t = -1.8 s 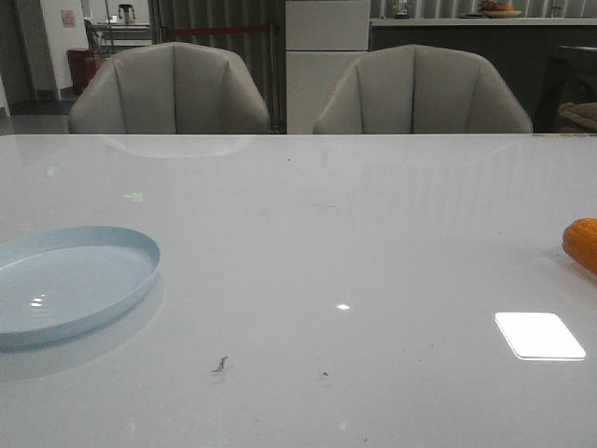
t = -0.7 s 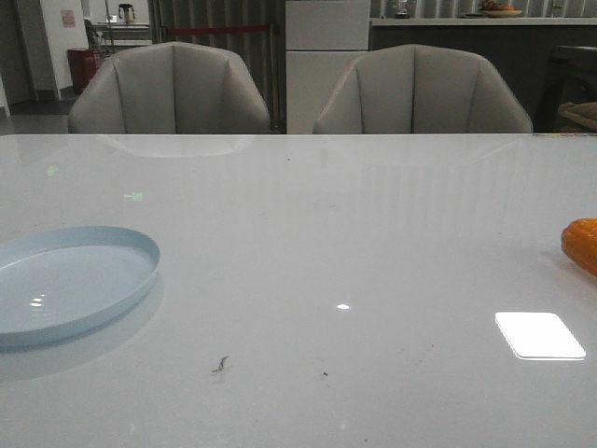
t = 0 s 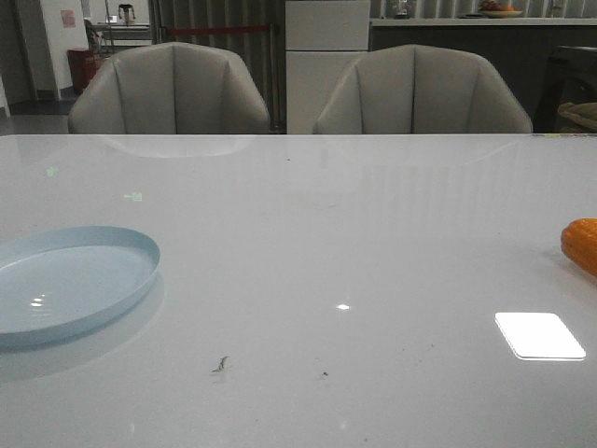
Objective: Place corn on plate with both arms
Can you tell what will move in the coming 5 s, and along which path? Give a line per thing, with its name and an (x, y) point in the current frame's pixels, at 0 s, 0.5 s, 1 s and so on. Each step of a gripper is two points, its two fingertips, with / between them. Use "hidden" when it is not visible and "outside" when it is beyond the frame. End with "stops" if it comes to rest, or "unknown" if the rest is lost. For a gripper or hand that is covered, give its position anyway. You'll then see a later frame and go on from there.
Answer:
light blue plate: (62, 284) (62, 284) (62, 284) (62, 284) (62, 284) (62, 284) (58, 284) (76, 258) (134, 197) (236, 200) (288, 232)
robot's left gripper: outside outside outside outside outside outside outside outside (32, 205)/(45, 199) (172, 199)/(183, 194) (205, 269)/(216, 264)

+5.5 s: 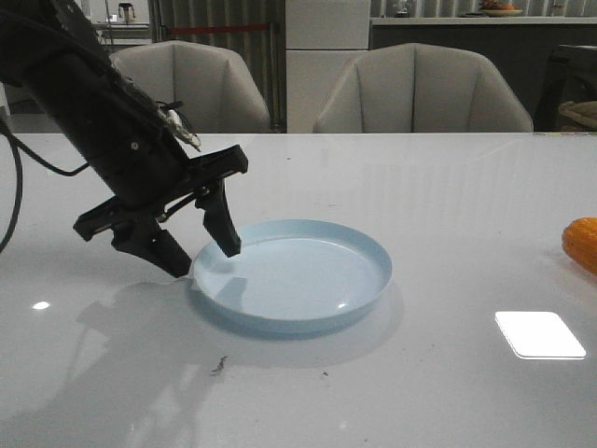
orange corn cob: (586, 245) (586, 245) (586, 245) (586, 245) (586, 245) (587, 245) (562, 241) (459, 251) (356, 261) (298, 265) (298, 263)
robot's left gripper: (198, 277)/(239, 261) (89, 101)/(129, 104) outside outside outside outside outside outside outside outside outside
robot's right gripper: outside outside outside outside outside outside outside (398, 150)/(440, 147) (259, 241)/(303, 232) (250, 268)/(300, 257) (284, 106)/(334, 100)

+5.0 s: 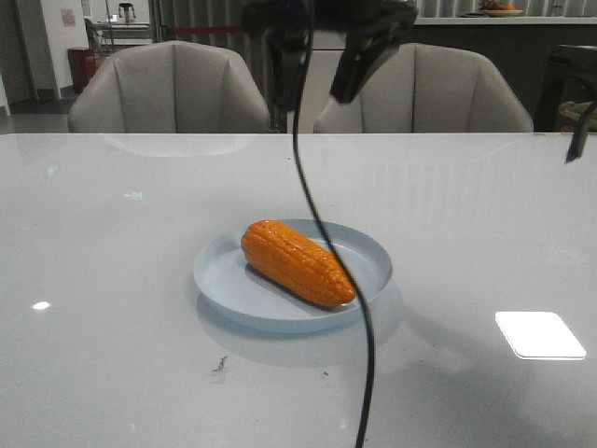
robot's right gripper: (282, 112)/(331, 105) outside outside outside outside outside outside outside outside outside outside

